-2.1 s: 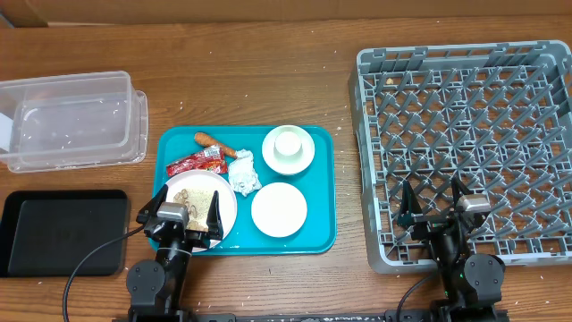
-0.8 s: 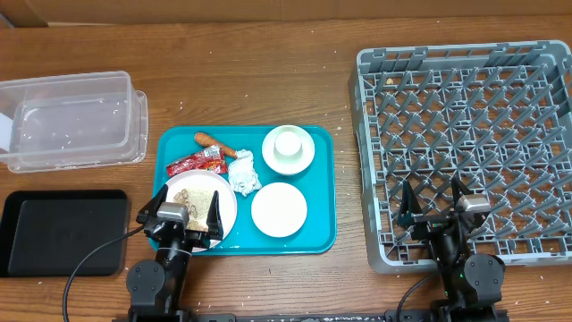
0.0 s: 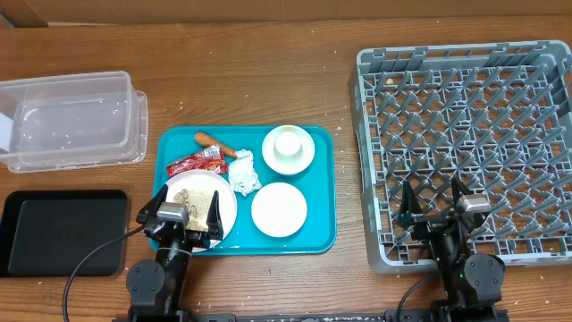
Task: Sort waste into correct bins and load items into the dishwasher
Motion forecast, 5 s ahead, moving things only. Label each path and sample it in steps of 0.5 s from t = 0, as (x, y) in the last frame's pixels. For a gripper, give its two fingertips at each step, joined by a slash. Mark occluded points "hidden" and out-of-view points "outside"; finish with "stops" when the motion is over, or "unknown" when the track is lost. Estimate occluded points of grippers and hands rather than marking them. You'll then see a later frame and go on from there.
robot's left gripper: (168, 186)/(215, 191) (168, 186)/(215, 191) (168, 186)/(215, 191) (168, 186)/(215, 191) (168, 186)/(215, 191) (167, 186)/(214, 191) (179, 180)/(224, 191) (183, 183)/(226, 193) (187, 182)/(228, 194) (186, 175)/(229, 189) (194, 146)/(236, 149)

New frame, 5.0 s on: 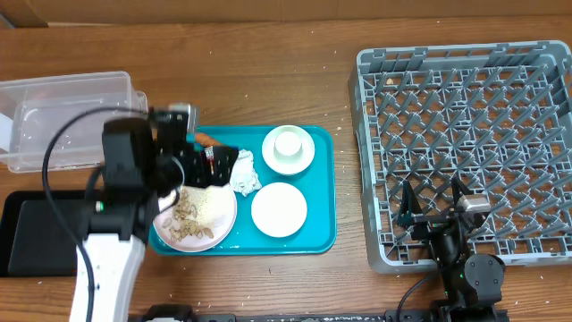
small white dish: (279, 209) (279, 209) (279, 209) (279, 209) (279, 209) (279, 209) (283, 211) (289, 214) stops
robot's left gripper: (194, 146)/(236, 149) (212, 153)/(249, 155) (182, 195)/(225, 181) (191, 209)/(231, 191) (205, 215)/(245, 199) (204, 212)/(244, 197) (207, 212)/(248, 201) (211, 216)/(252, 207) (212, 211)/(252, 204) (218, 209)/(251, 207) (210, 217)/(243, 216)

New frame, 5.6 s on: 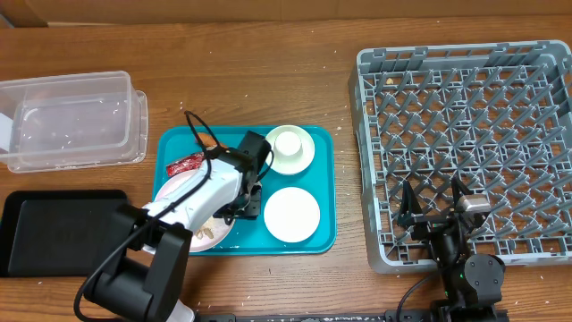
pale pink plate: (196, 210) (196, 210) (195, 210) (193, 207) (179, 200) (157, 188) (132, 185) (103, 194) (74, 202) (62, 203) (61, 198)
rice and peanut shell scraps: (192, 214) (192, 214) (192, 213) (189, 210) (175, 203) (151, 191) (127, 189) (104, 202) (81, 214) (70, 222) (68, 227)
robot's left gripper: (226, 212)/(244, 213) (230, 212)/(243, 213) (234, 206)/(239, 207) (232, 209)/(232, 209) (228, 202)/(228, 202) (215, 188)/(215, 188) (165, 175)/(165, 175) (117, 169)/(117, 169) (95, 167)/(95, 167) (72, 176)/(72, 176) (68, 166)/(68, 166)

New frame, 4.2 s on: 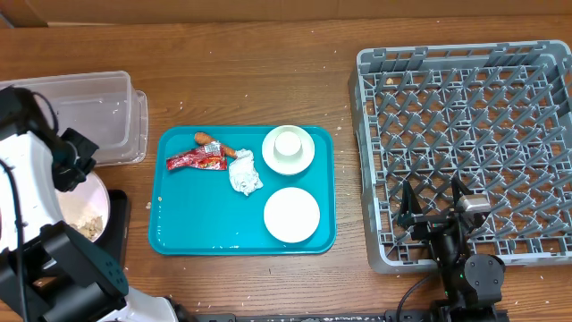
pale pink plate: (63, 206) (62, 201) (63, 198) (70, 202) (66, 202) (65, 196) (66, 193) (66, 192) (77, 194) (82, 201) (129, 197)
rice and peanut shell scraps: (71, 219) (69, 224) (69, 230) (73, 237) stops
robot's left gripper: (90, 170)/(90, 169) (65, 177)/(65, 177) (71, 162)/(71, 162) (78, 168)/(78, 168) (59, 174)/(59, 174) (58, 167)/(58, 167) (52, 166)/(52, 166) (49, 170)/(49, 170) (55, 169)/(55, 169) (60, 176)/(60, 176) (149, 163)/(149, 163)

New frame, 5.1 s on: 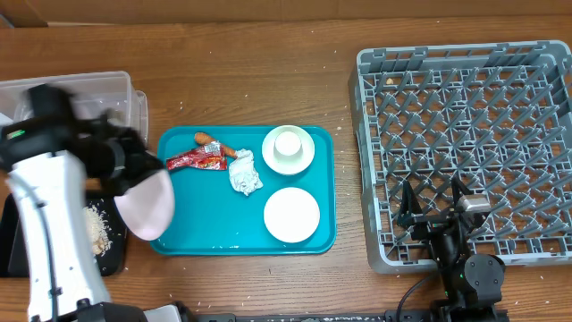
pale pink plate: (140, 196) (186, 194) (197, 202) (194, 211) (193, 217) (194, 211) stops
robot's left gripper: (166, 165)/(166, 165) (227, 179)/(227, 179) (236, 192)/(238, 192) (232, 197)/(234, 197) (227, 209)/(232, 208) (225, 183)/(241, 181) (219, 169)/(255, 166) (196, 151)/(231, 146) (185, 143)/(214, 129) (194, 156)/(227, 135) (197, 154)/(226, 135)

